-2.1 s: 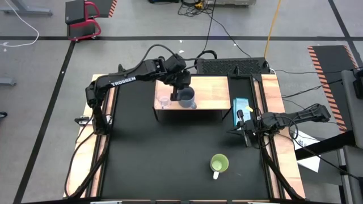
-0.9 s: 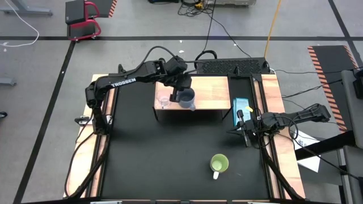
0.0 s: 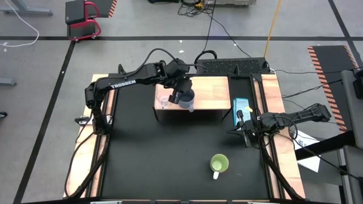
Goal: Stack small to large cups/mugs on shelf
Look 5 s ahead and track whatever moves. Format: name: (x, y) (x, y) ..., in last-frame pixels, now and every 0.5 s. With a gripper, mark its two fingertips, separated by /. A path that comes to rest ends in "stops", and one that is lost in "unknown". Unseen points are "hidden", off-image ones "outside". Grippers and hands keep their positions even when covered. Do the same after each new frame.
blue-gray mug: (186, 100) (185, 100) (184, 100) (183, 100) (184, 100) (184, 100) (200, 112) (227, 132) (248, 148) (239, 146) (238, 146)
small clear cup: (164, 100) (164, 100) (163, 100) (163, 100) (164, 101) (164, 101) (165, 102) (166, 104) (167, 105) (166, 112) (161, 131)
left gripper: (184, 94)/(186, 91) (184, 95)/(185, 91) (183, 95)/(185, 91) (182, 95)/(184, 92) (182, 95)/(184, 92) (182, 95)/(184, 92) (181, 95)/(184, 91) (179, 94)/(185, 90) (178, 94)/(186, 90) (180, 95)/(188, 90) (177, 97)/(187, 88)

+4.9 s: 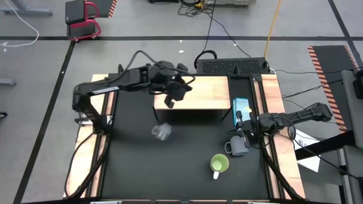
small clear cup: (162, 131) (157, 129) (152, 127) stops
left gripper: (177, 97)/(188, 87) (178, 98)/(185, 91) (179, 99)/(183, 94) (176, 120)/(178, 114) (165, 136)/(168, 128) (153, 129)/(155, 120) (146, 125)/(149, 114) (145, 123)/(147, 113) (146, 124)/(148, 115) (145, 126)/(148, 117) (142, 127)/(145, 120)

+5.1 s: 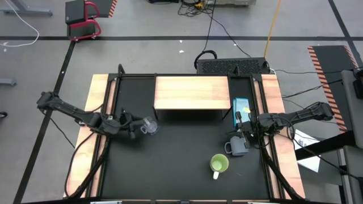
small clear cup: (150, 126) (150, 126) (150, 126) (150, 126) (151, 126) (153, 128) (157, 130) (158, 128) (157, 125) (161, 128) (163, 125)
left gripper: (141, 127)/(145, 120) (141, 127)/(144, 120) (141, 127)/(144, 120) (142, 126)/(145, 120) (145, 126)/(146, 121) (146, 128)/(148, 124) (150, 132)/(152, 128) (153, 131)/(154, 128) (153, 131)/(154, 128) (156, 134)/(156, 131) (159, 132)/(159, 129)

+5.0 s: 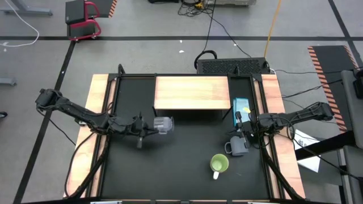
small clear cup: (163, 125) (164, 121) (163, 105) (162, 95) (163, 88) (166, 86) (165, 86) (165, 87) (165, 88) hidden (200, 80)
left gripper: (159, 132)/(159, 129) (159, 128)/(159, 125) (159, 114)/(159, 111) (158, 104)/(158, 101) (159, 96)/(159, 94) (162, 94)/(163, 91) (163, 92)/(164, 89) (163, 92)/(164, 89) (163, 93)/(164, 90) (165, 93)/(166, 90) (189, 89)/(190, 86)

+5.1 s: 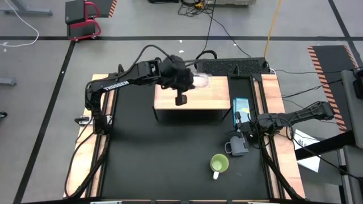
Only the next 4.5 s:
left gripper: (195, 88)/(196, 85) (187, 86)/(188, 83) (180, 84)/(181, 81) (172, 83)/(174, 80) (170, 85)/(171, 83) (169, 90)/(171, 88) (168, 93)/(171, 91) (168, 95)/(170, 92) (167, 97)/(170, 94) (167, 98)/(170, 96)

